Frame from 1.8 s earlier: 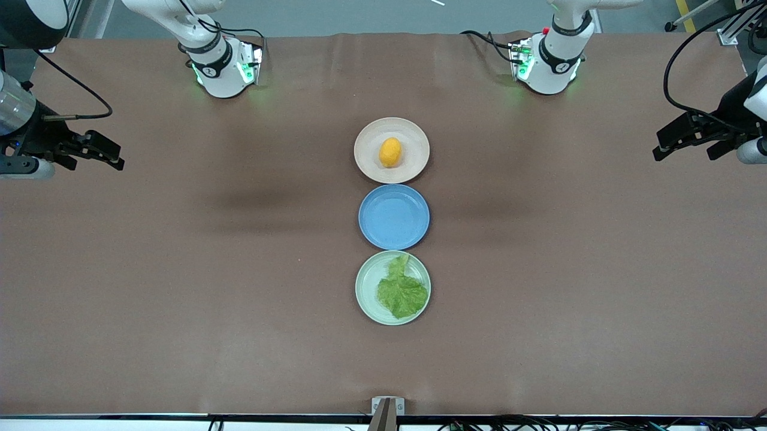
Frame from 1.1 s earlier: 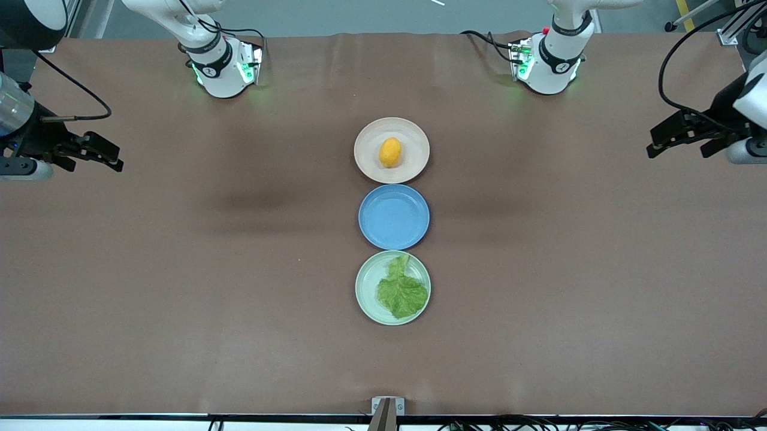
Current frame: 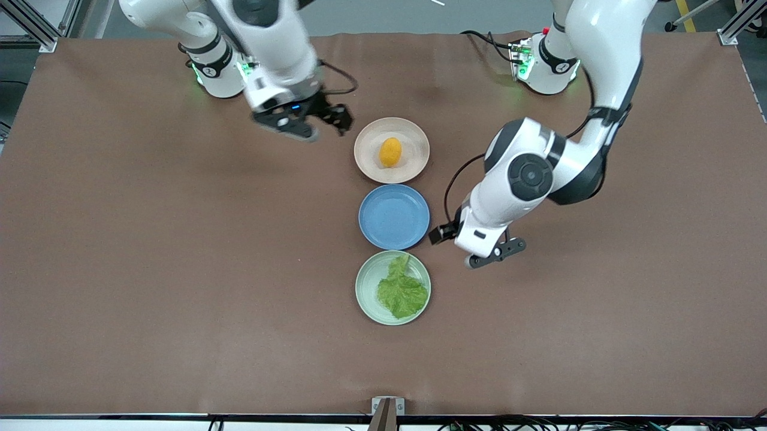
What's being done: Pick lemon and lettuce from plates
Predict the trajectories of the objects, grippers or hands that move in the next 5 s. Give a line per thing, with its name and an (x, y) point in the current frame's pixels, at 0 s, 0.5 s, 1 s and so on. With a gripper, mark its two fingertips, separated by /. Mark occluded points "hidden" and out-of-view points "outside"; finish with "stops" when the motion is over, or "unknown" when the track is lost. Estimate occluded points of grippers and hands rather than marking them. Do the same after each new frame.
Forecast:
yellow lemon: (391, 152) (391, 152) (391, 152) (391, 152) (391, 152) (368, 167) (275, 201) (219, 227) (213, 235) (215, 238) (218, 239)
green lettuce leaf: (401, 291) (401, 291) (401, 291) (401, 291) (401, 291) (403, 292) (426, 292) (491, 265) (532, 246) (542, 242) (548, 240)
robot's left gripper: (437, 240)/(469, 229) (413, 287)/(434, 265) (402, 290)/(422, 269) (400, 291)/(417, 273) (402, 288)/(412, 276) (404, 287)/(405, 286) (417, 292)/(419, 291) (490, 264)/(492, 263) (533, 243)/(534, 242) (549, 236)/(551, 235) (547, 231)/(567, 229)
robot's right gripper: (305, 122)/(341, 132) (369, 134)/(397, 145) (376, 141)/(403, 152) (378, 143)/(405, 153) (381, 148)/(401, 156) (367, 159)/(386, 166) (266, 191)/(290, 198) (197, 223)/(220, 226) (203, 230)/(225, 232) stops

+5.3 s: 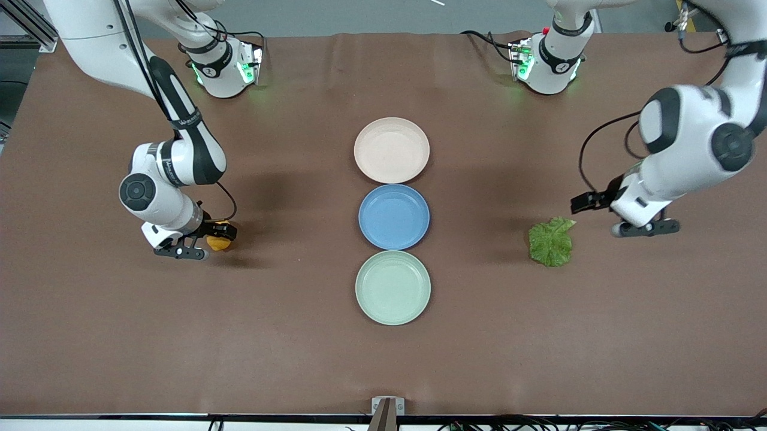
robot's left gripper: (574, 211)/(608, 208) (624, 169)/(666, 167) (663, 153)/(711, 150) (664, 160)/(710, 156) (658, 159)/(705, 157) (655, 158)/(703, 156) (657, 158)/(705, 156) stops
robot's right gripper: (202, 234)/(230, 237) (161, 228)/(197, 228) (88, 219)/(130, 220) (78, 219)/(121, 221) (69, 208)/(113, 207) (65, 175)/(110, 174) (70, 159)/(114, 156) (69, 161)/(114, 159) stops

